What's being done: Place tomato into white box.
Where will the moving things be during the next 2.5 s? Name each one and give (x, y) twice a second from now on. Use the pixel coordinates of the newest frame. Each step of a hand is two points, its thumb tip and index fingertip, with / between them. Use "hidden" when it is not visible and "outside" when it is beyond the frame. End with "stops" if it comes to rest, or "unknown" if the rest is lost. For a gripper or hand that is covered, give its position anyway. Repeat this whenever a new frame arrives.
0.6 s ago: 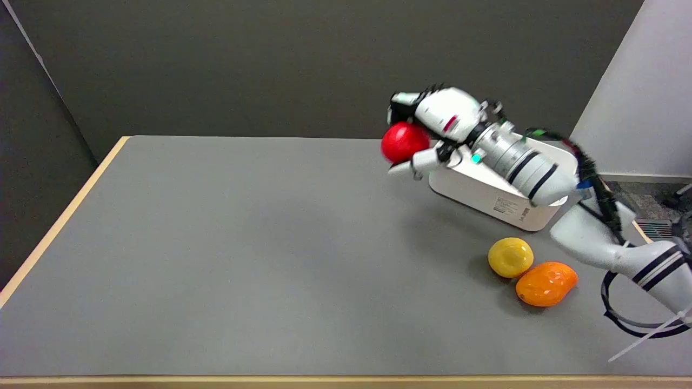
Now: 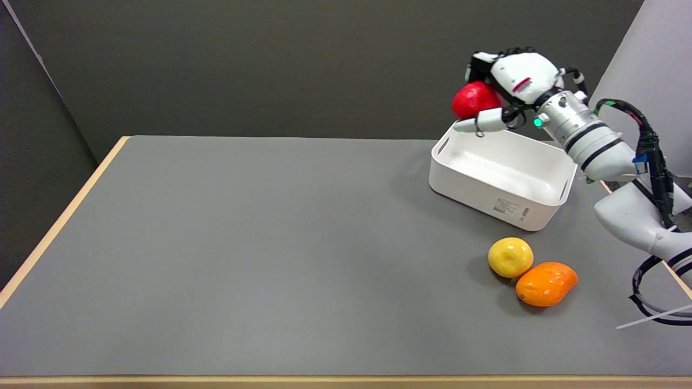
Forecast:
red tomato: (476, 103) (504, 124) (510, 143) (484, 168) stops
white robot hand: (456, 126)/(468, 82) (484, 144)/(498, 107) (491, 160)/(505, 126) (486, 142)/(496, 107) (482, 132)/(500, 91) (494, 106)/(515, 68)

